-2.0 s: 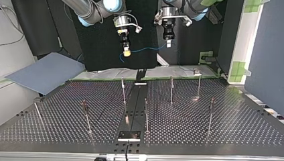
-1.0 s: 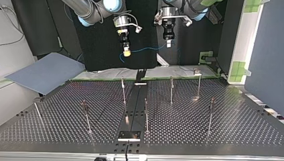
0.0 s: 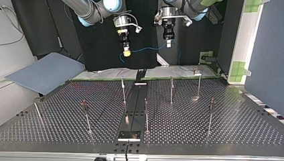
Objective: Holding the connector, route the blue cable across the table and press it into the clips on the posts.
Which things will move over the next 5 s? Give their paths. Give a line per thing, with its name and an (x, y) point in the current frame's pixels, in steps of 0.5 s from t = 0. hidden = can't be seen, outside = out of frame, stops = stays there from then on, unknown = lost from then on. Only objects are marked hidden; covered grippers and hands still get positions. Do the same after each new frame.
blue cable with connector: (157, 49) (157, 49) (157, 49) (157, 49) (157, 49) (157, 49) (157, 50) (157, 50) (158, 48) (158, 47) (163, 52)
robot's left gripper: (167, 46) (167, 46) (167, 46) (167, 46) (167, 46) (167, 46) (167, 47) (167, 47) (167, 47) (169, 47) (169, 56)
robot's right gripper: (128, 53) (128, 53) (128, 53) (128, 53) (128, 53) (128, 53) (128, 53) (128, 53) (129, 48) (129, 48) (139, 55)

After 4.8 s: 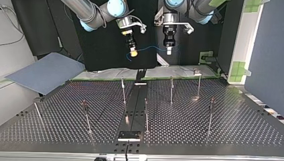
blue cable with connector: (160, 50) (166, 54) (171, 59) (177, 62) (181, 68) (186, 75) (192, 81) (197, 89) (198, 90) (198, 91) (197, 94)
robot's left gripper: (168, 53) (175, 59) (185, 62) (200, 63) (210, 73) (212, 79) (223, 88) (233, 101) (237, 107) (228, 113) (227, 118)
robot's right gripper: (134, 52) (142, 61) (147, 67) (153, 71) (156, 76) (161, 81) (170, 87) (172, 96) (171, 97) (172, 97) (173, 101)

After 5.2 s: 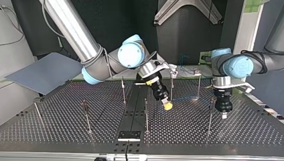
robot's left gripper: (224, 117) (225, 119) (230, 116) (223, 104) (219, 94) (215, 89) (205, 90) (198, 99) (195, 105) (193, 108) (193, 108)
robot's right gripper: (169, 103) (165, 104) (166, 104) (166, 105) (166, 104) (165, 104) (163, 106) stops

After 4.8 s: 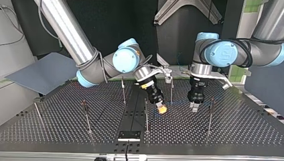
blue cable with connector: (194, 98) (195, 93) (195, 89) (193, 85) (191, 81) (189, 77) (189, 80) (189, 82) (189, 83) (189, 84) (189, 85)
robot's left gripper: (193, 108) (195, 107) (191, 95) (188, 81) (183, 74) (180, 74) (178, 76) (177, 79) (178, 81) (180, 85) (181, 92)
robot's right gripper: (163, 106) (163, 106) (162, 99) (158, 90) (153, 83) (152, 76) (152, 83) (151, 84) (149, 84) (147, 84) (144, 86)

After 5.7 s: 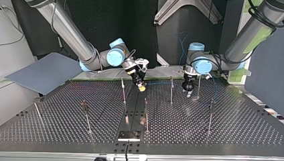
robot's left gripper: (186, 93) (185, 89) (184, 81) (178, 71) (166, 63) (155, 67) (152, 74) (160, 81) (157, 83) (160, 87) (160, 87)

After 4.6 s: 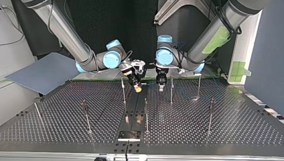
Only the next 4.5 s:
blue cable with connector: (186, 86) (186, 86) (185, 87) (183, 87) (181, 86) (179, 86) (177, 86) (177, 88) (177, 90) (175, 94)
robot's left gripper: (160, 87) (160, 87) (160, 87) (160, 90) (161, 89) (157, 89) (150, 91) (156, 92) (157, 101) (153, 108)
robot's right gripper: (140, 87) (139, 87) (138, 88) (132, 92) (128, 94) (128, 87) (122, 89) (119, 90) (120, 94) (117, 98)

